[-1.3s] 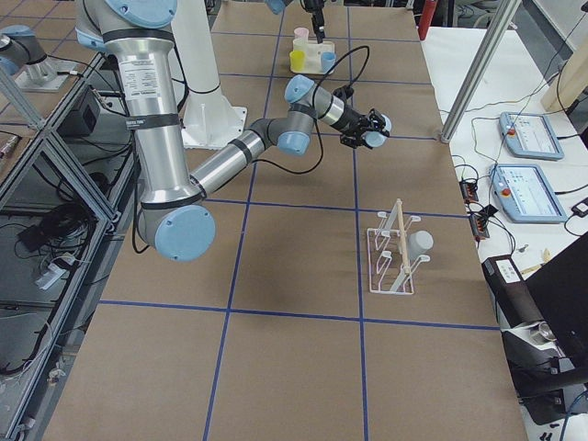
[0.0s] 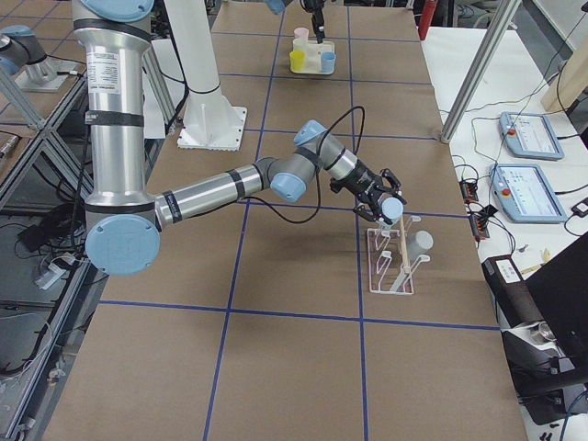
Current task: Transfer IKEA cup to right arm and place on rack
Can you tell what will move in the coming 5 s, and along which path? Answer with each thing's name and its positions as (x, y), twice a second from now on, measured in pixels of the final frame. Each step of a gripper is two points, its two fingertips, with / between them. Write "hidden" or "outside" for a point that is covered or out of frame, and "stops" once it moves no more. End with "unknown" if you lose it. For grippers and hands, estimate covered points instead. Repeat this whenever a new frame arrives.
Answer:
pale blue cup: (390, 210) (392, 216) (393, 222) (394, 227) (390, 227) (387, 228) (385, 231) (385, 233) (386, 233) (384, 237) (382, 240)
robot's right gripper: (392, 223)/(404, 205) (395, 233)/(408, 215) (397, 234)/(409, 217) (396, 237)/(408, 220) (394, 235)/(406, 218) (389, 236)/(401, 219) (386, 241)/(398, 225) (387, 242)/(398, 226) (387, 243)/(399, 227) (390, 242)/(401, 227) (387, 243)/(403, 220)

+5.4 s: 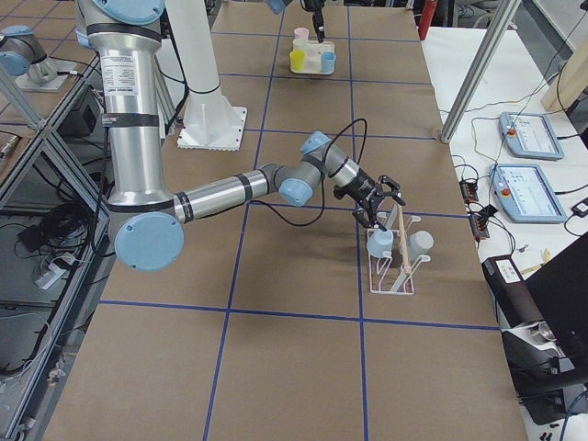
cream white cup: (300, 49) (300, 49) (300, 49) (300, 49) (300, 49) (300, 49) (300, 49) (300, 49) (300, 49) (304, 44) (308, 39)
robot's left gripper: (322, 42)/(323, 38) (327, 32)/(324, 33) (328, 29)/(323, 34) (324, 28)/(319, 35) (316, 25)/(308, 32) (315, 27)/(307, 34) (315, 30)/(306, 37) (312, 35)/(303, 41) (310, 41)/(306, 44) stops
robot's right gripper: (386, 229)/(403, 206) (370, 209)/(392, 189) (348, 180)/(372, 175) (331, 158)/(353, 164) stops

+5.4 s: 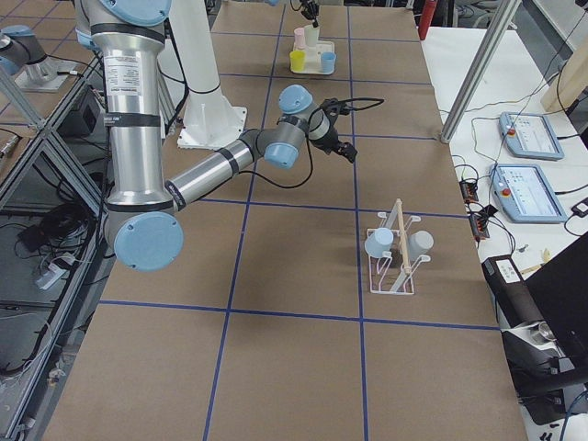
cream white cup: (311, 35) (321, 33) (330, 30) (338, 30) (336, 42) (332, 51) (327, 55) (326, 57) stops
robot's left gripper: (317, 26)/(317, 27) (328, 16)/(328, 16) (333, 18)/(333, 18) (336, 28)/(337, 28) (336, 41)/(336, 41) (329, 49)/(329, 49) (324, 53)/(324, 53) (322, 55)/(322, 55) stops
robot's right gripper: (331, 153)/(353, 160) (335, 135)/(357, 143) (333, 119)/(354, 125) (324, 93)/(344, 98) (319, 79)/(337, 81) (316, 74)/(334, 76) (315, 73)/(334, 74) stops

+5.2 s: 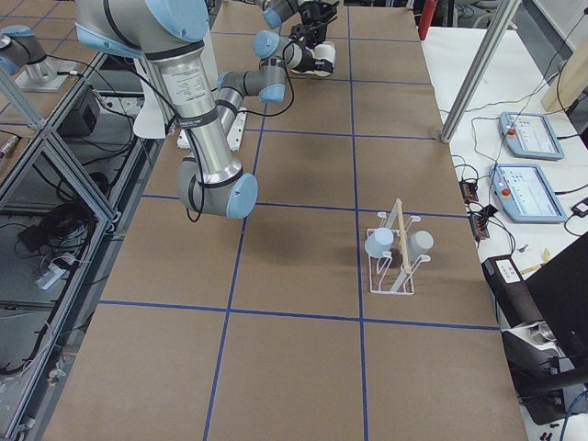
cream white cup: (324, 60) (334, 74) (344, 87) (354, 105) (366, 147) (372, 171) (376, 185) (381, 193) (385, 201) (386, 207) (385, 210)
robot's left gripper: (320, 57)/(321, 56) (322, 50)/(330, 41) (325, 37)/(330, 30) stops
robot's right gripper: (318, 70)/(332, 71) (318, 73)/(332, 73) (326, 89)/(339, 89) (350, 118)/(364, 115) (362, 163)/(378, 155) (369, 190)/(386, 177) (375, 200)/(391, 184) (381, 211)/(396, 194) (386, 214)/(401, 198) (387, 219)/(402, 203) (387, 223)/(402, 208)

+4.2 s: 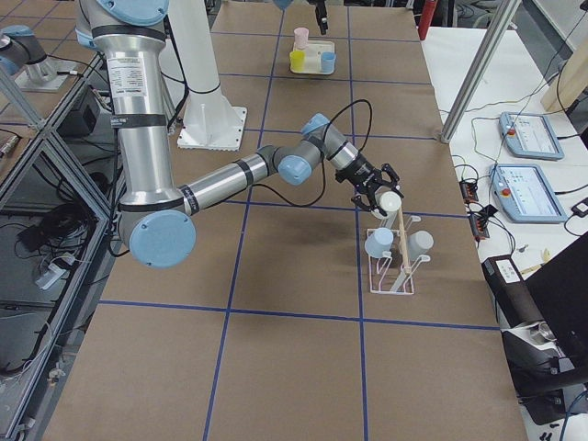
cream white cup: (387, 204) (386, 208) (384, 212) (383, 215) (380, 219) stops
robot's left gripper: (325, 34)/(326, 29) (325, 34)/(326, 29) (325, 34)/(326, 29) (324, 34)/(326, 29) (324, 34)/(326, 29) (324, 34)/(326, 30) (324, 33)/(325, 29) (321, 23)/(318, 23) (327, 21)/(324, 25) (336, 30)/(333, 35) (335, 41)/(333, 48)
robot's right gripper: (387, 215)/(402, 199) (387, 221)/(402, 206) (386, 222)/(401, 207) (383, 224)/(396, 209) (381, 228)/(395, 213) (381, 226)/(397, 209) (382, 209)/(401, 188) (372, 184)/(393, 165) (356, 153)/(378, 147) (341, 126)/(358, 131) (336, 123)/(353, 130)

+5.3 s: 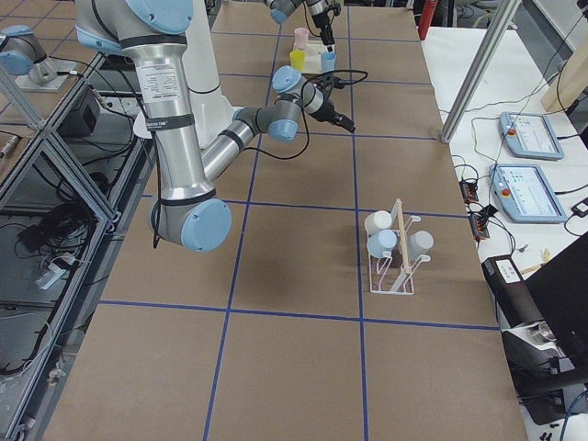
blue cup: (328, 62) (328, 62) (328, 62) (326, 52) (325, 43) (326, 39) (324, 42) (321, 50) (318, 59) (317, 62) (316, 64)
robot's left gripper: (334, 44)/(331, 51) (332, 50)/(330, 56) (331, 54)/(331, 54) (329, 47)/(329, 47) (329, 36)/(329, 36) (328, 33)/(329, 33) (321, 42)/(322, 41) (316, 52)/(316, 52) (315, 58)/(315, 58) (315, 62)/(316, 62) (315, 63)/(316, 63)
robot's right gripper: (336, 124)/(353, 130) (335, 124)/(352, 131) (334, 124)/(352, 131) (333, 124)/(351, 130) (328, 115)/(346, 121) (317, 105)/(333, 110) (306, 92)/(324, 95) (302, 77)/(320, 80) stops

